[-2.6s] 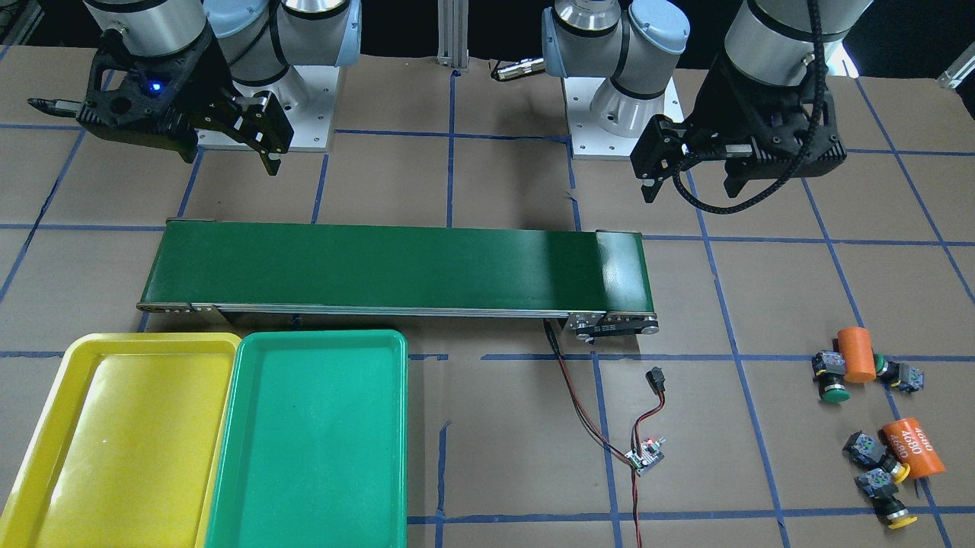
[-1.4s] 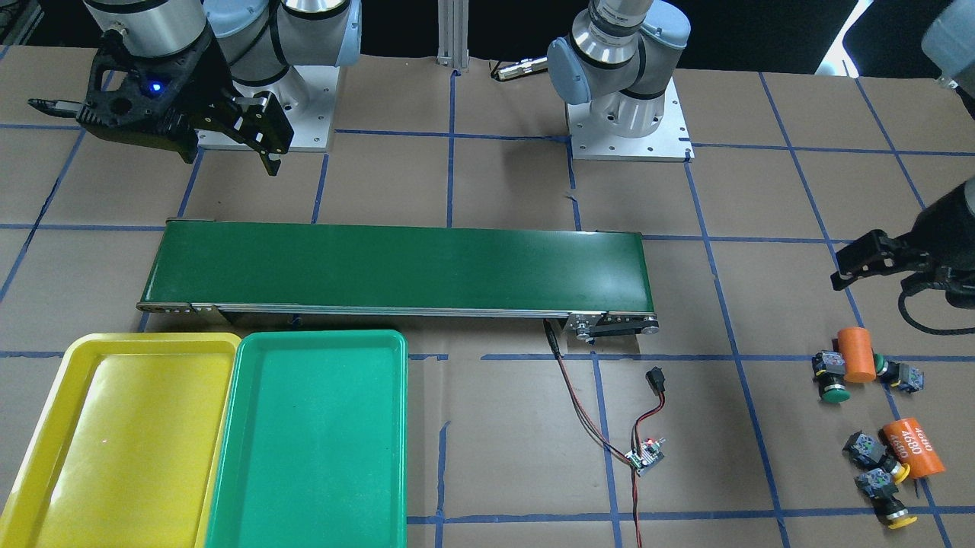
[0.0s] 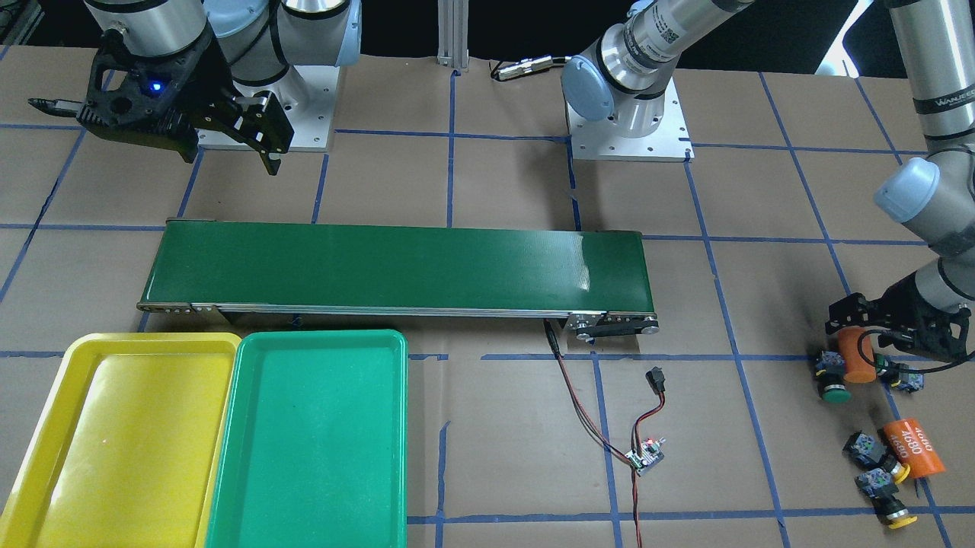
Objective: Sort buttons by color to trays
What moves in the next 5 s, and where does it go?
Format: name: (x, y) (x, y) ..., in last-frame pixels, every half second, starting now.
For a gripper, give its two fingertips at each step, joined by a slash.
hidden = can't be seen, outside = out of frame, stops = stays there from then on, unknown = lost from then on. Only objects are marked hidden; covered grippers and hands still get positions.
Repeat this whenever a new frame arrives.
plain orange cylinder: (856, 355) (858, 357) (794, 327) (723, 292) (659, 263) (625, 259) (592, 254) (582, 255) (572, 255) (563, 257) (556, 259)
robot's left gripper: (875, 343)/(826, 331) (855, 344)/(829, 337) (869, 336)/(842, 329) (788, 302)/(760, 287) (674, 258)/(652, 237) (633, 247)/(615, 225) (626, 258)/(598, 225) (702, 280)/(654, 245) (820, 336)/(760, 323) (858, 369)/(805, 366) (854, 379)/(805, 373)

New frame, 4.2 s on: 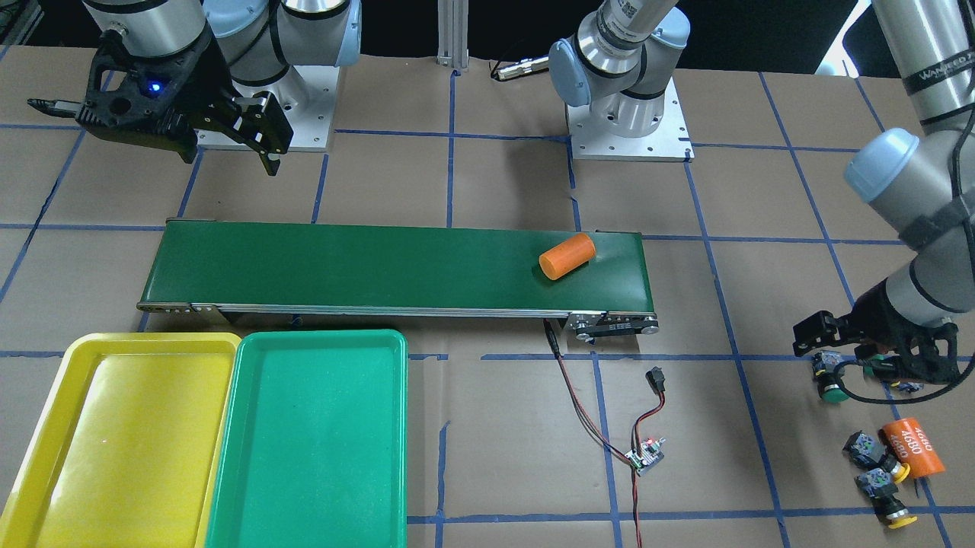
plain orange cylinder: (567, 256) (559, 258) (551, 259) (539, 260) (529, 260) (520, 260) (511, 260) (500, 260) (490, 259) (480, 259) (470, 259)
green push button: (830, 376) (830, 376) (820, 367) (790, 341) (751, 316) (665, 290) (598, 271) (586, 273) (575, 275) (566, 276) (557, 276)
robot's left gripper: (851, 357)/(795, 352) (862, 376)/(810, 372) (847, 378)/(802, 372) (826, 357)/(803, 354) (747, 306)/(724, 311) (639, 271)/(621, 285) (597, 260)/(582, 277) (676, 270)/(640, 302) (840, 311)/(797, 327) (920, 353)/(872, 364) (932, 367)/(884, 376)

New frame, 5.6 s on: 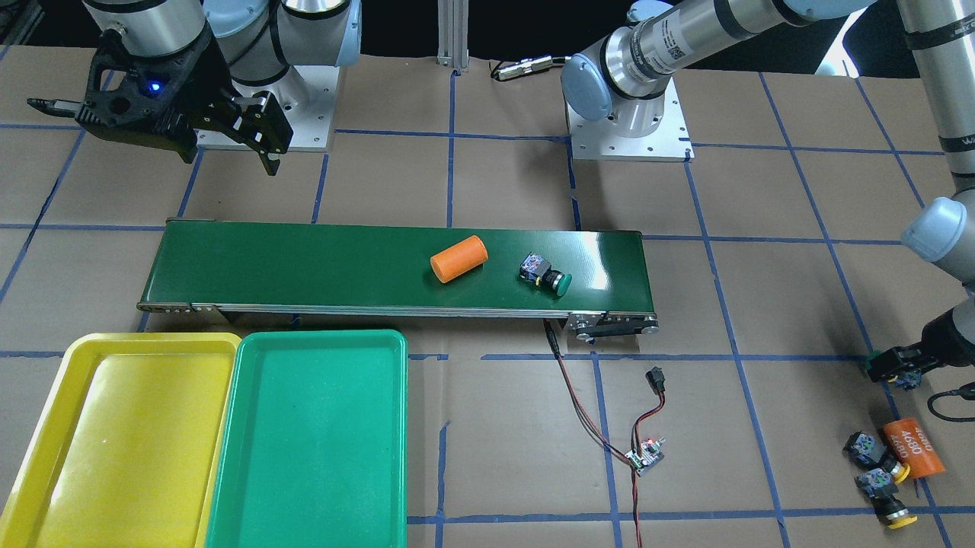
plain orange cylinder: (459, 259) (449, 259) (439, 259) (430, 259) (421, 260) (413, 261) (405, 263) (395, 263) (385, 263) (375, 263) (365, 263)
green push button: (544, 276) (534, 276) (524, 276) (515, 275) (506, 274) (497, 274) (488, 274) (479, 274) (469, 274) (459, 272) (449, 272)
green push button: (894, 373) (873, 349) (859, 336) (771, 313) (665, 288) (609, 280) (584, 283) (576, 282) (568, 282) (558, 282) (548, 282)
robot's left gripper: (911, 371)/(869, 378) (894, 359)/(868, 363) (884, 346)/(858, 351) (823, 325)/(799, 337) (700, 290)/(677, 305) (620, 274)/(595, 287) (644, 280)/(605, 298) (806, 316)/(756, 331) (944, 368)/(889, 373) (961, 409)/(907, 411) (944, 430)/(894, 434)
robot's right gripper: (272, 170)/(196, 159) (273, 170)/(197, 159) (272, 170)/(196, 159) (272, 170)/(196, 159) (272, 170)/(196, 159) (272, 170)/(196, 159) (272, 170)/(196, 159) (272, 170)/(196, 159) (272, 170)/(196, 158) (277, 184)/(203, 170) (324, 207)/(259, 188)

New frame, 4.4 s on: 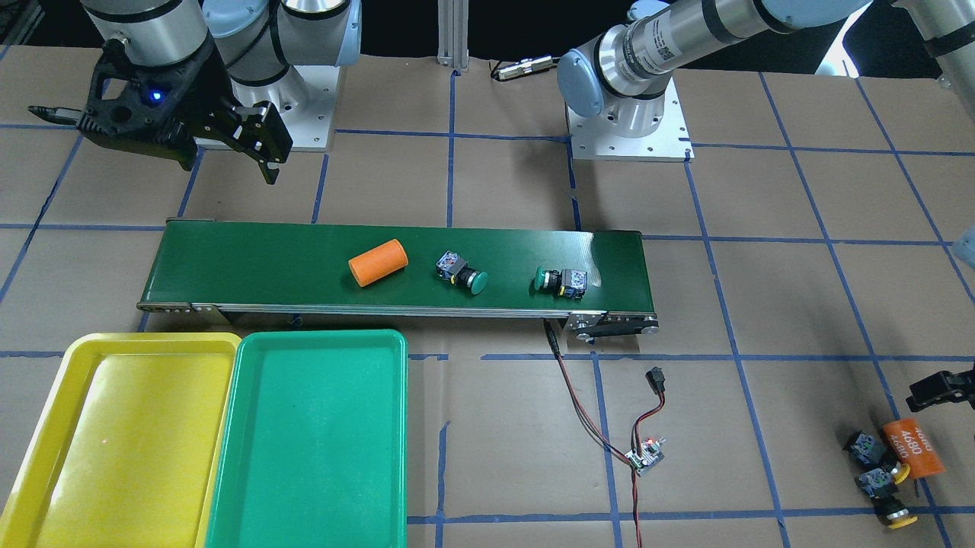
plain orange cylinder: (378, 263) (367, 263) (357, 262) (348, 262) (336, 262) (325, 262) (316, 262) (306, 262) (295, 262) (284, 262) (274, 262)
green push button: (462, 272) (451, 272) (441, 272) (432, 272) (420, 272) (409, 272) (401, 271) (391, 271) (380, 271) (369, 271) (359, 271)
green push button: (561, 282) (550, 282) (540, 282) (532, 282) (520, 282) (509, 281) (500, 280) (491, 280) (480, 280) (470, 280) (460, 280)
orange cylinder with white lettering: (913, 448) (917, 448) (922, 448) (908, 422) (781, 349) (684, 304) (633, 286) (600, 275) (591, 275) (582, 274) (572, 274)
robot's left gripper: (966, 404)/(910, 406) (948, 428)/(897, 432) (932, 431)/(894, 435) (901, 396)/(874, 398) (777, 322)/(749, 328) (647, 272)/(622, 282) (603, 258)/(582, 274) (618, 256)/(593, 282) (750, 282)/(709, 313) (898, 369)/(846, 387) (916, 425)/(863, 436)
robot's right gripper: (272, 178)/(197, 165) (307, 205)/(242, 186) (370, 211)/(304, 198) (416, 202)/(349, 204) (417, 181)/(358, 208) (373, 174)/(328, 214) (309, 187)/(275, 233) (304, 199)/(275, 244) (304, 219)/(281, 264) (305, 219)/(291, 265) (308, 221)/(293, 268)

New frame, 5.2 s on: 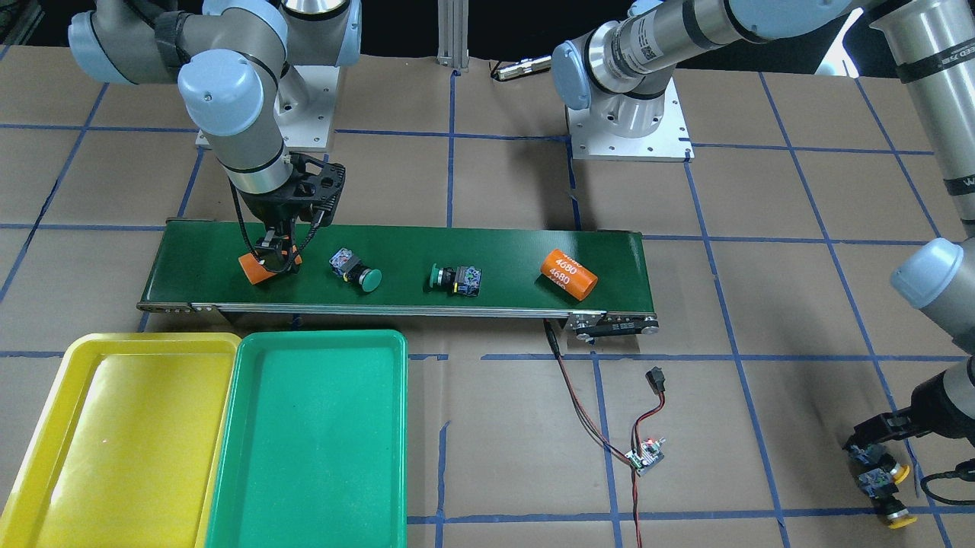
plain orange cylinder: (270, 262) (259, 261) (248, 261) (237, 262) (227, 263) hidden hidden hidden (181, 266) (172, 266) (160, 266)
green push button: (355, 271) (345, 270) (336, 270) (329, 272) (322, 274) (317, 315) (311, 360) (309, 374) stops
green push button: (456, 280) (445, 279) (435, 279) (425, 279) (414, 279) (403, 279) (392, 279) (381, 278) (370, 277) (359, 277) (347, 277)
orange cylinder with white lettering: (568, 274) (559, 274) (550, 274) (540, 272) (531, 271) (525, 267) (518, 262) (508, 261) (496, 262) (485, 262) (474, 262)
yellow push button: (876, 457) (876, 457) (847, 432) (765, 365) (684, 297) (639, 284) (599, 277) (579, 275) (568, 274) (557, 274) (545, 274)
robot's left gripper: (909, 432)/(858, 443) (894, 446)/(846, 455) (884, 448)/(855, 451) (820, 376)/(793, 383) (686, 287)/(667, 302) (611, 260)/(596, 279) (651, 258)/(618, 292) (805, 300)/(761, 326) (920, 411)/(863, 422) (929, 469)/(872, 472) (919, 483)/(863, 486)
robot's right gripper: (310, 223)/(294, 270) (313, 232)/(295, 278) (317, 236)/(296, 281) (317, 243)/(300, 279) (313, 255)/(304, 275) (298, 297)/(288, 319) (291, 324)/(279, 355) (295, 299)/(277, 352) (298, 256)/(287, 305) (307, 246)/(295, 293) (308, 247)/(296, 293)

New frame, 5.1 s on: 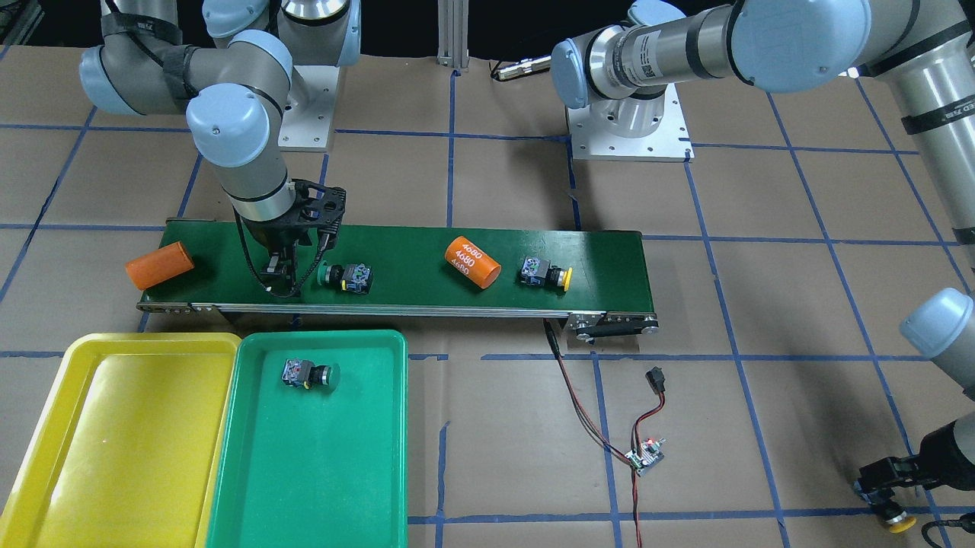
plain orange cylinder: (158, 266) (145, 270) (128, 276) (66, 299) (61, 304) (56, 309) (52, 313) (58, 307) stops
green push button: (346, 277) (336, 277) (326, 277) (313, 276) (295, 318) (277, 361) (260, 404) stops
orange cylinder with white lettering: (472, 262) (463, 262) (453, 262) (439, 260) (428, 260) (418, 259) (407, 259) (396, 259) (386, 259) (377, 258) (368, 258)
yellow push button: (544, 274) (535, 274) (526, 274) (512, 274) (501, 274) (491, 274) (480, 274) (469, 273) (458, 272) (449, 272) (440, 272)
yellow push button: (885, 504) (885, 504) (885, 504) (887, 504) (806, 437) (724, 369) (642, 301) (606, 278) (591, 278) (581, 278) (572, 277)
robot's left gripper: (918, 484)/(863, 487) (919, 484)/(864, 489) (913, 486)/(858, 490) (892, 493)/(845, 496) (881, 471)/(855, 475) (771, 369)/(749, 382) (639, 291)/(621, 308) (604, 267)/(587, 286) (642, 266)/(605, 299) (733, 236)/(668, 252) (722, 215)/(650, 218)
robot's right gripper: (308, 247)/(296, 293) (309, 247)/(297, 293) (310, 248)/(298, 293) (308, 266)/(303, 287) (294, 308)/(289, 325) (273, 367)/(265, 391) (275, 351)/(259, 404) (269, 311)/(250, 370) (261, 252)/(249, 304) (275, 230)/(258, 277) (278, 230)/(259, 276)

